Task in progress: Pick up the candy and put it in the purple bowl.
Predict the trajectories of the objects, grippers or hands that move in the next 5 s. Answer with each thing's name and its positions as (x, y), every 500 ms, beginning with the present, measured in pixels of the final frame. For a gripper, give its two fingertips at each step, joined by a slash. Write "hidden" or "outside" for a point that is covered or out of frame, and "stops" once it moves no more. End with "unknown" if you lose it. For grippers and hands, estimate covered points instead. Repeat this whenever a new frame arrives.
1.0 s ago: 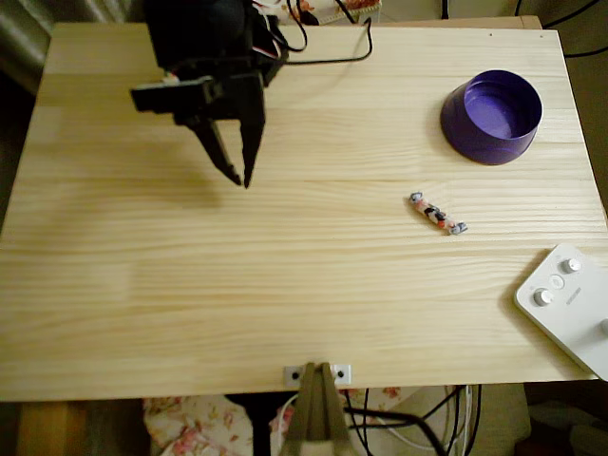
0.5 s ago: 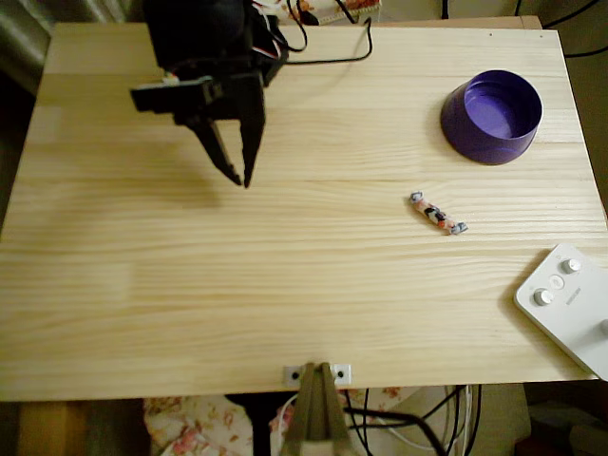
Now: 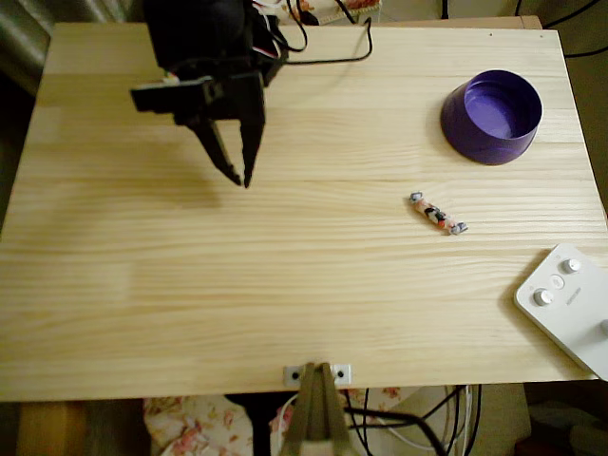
gripper: (245, 187)/(245, 187) (255, 187)/(254, 187) (315, 163)/(314, 163) (386, 100)/(385, 101) (426, 93)/(426, 93) (432, 138)/(429, 141) (431, 182)/(411, 199) (446, 195)/(426, 213) (456, 197)/(438, 214) (450, 200)/(434, 215) (443, 206)/(427, 220)

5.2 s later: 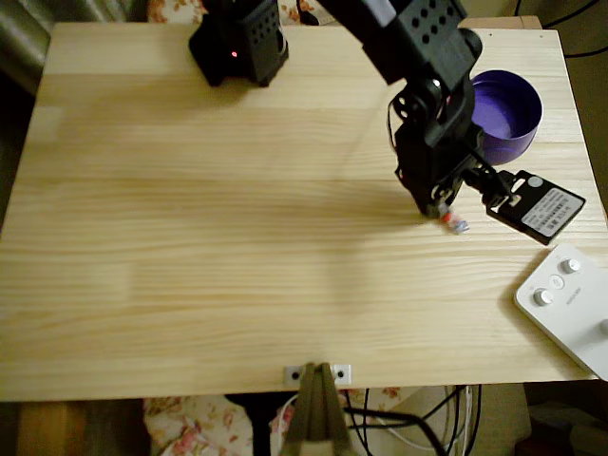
wrapped candy: (441, 210) (452, 177) (471, 107) (481, 95) (491, 83) (501, 70) (511, 76) (497, 114) stops
gripper: (445, 209)/(439, 214) (434, 197)/(428, 202) (476, 118)/(469, 125) (504, 52)/(499, 61) (510, 89)/(507, 96) (507, 78)/(503, 86) (516, 84)/(512, 93) (523, 82)/(514, 100) (516, 93)/(515, 94) (444, 145)/(443, 146) (353, 181)/(353, 181)

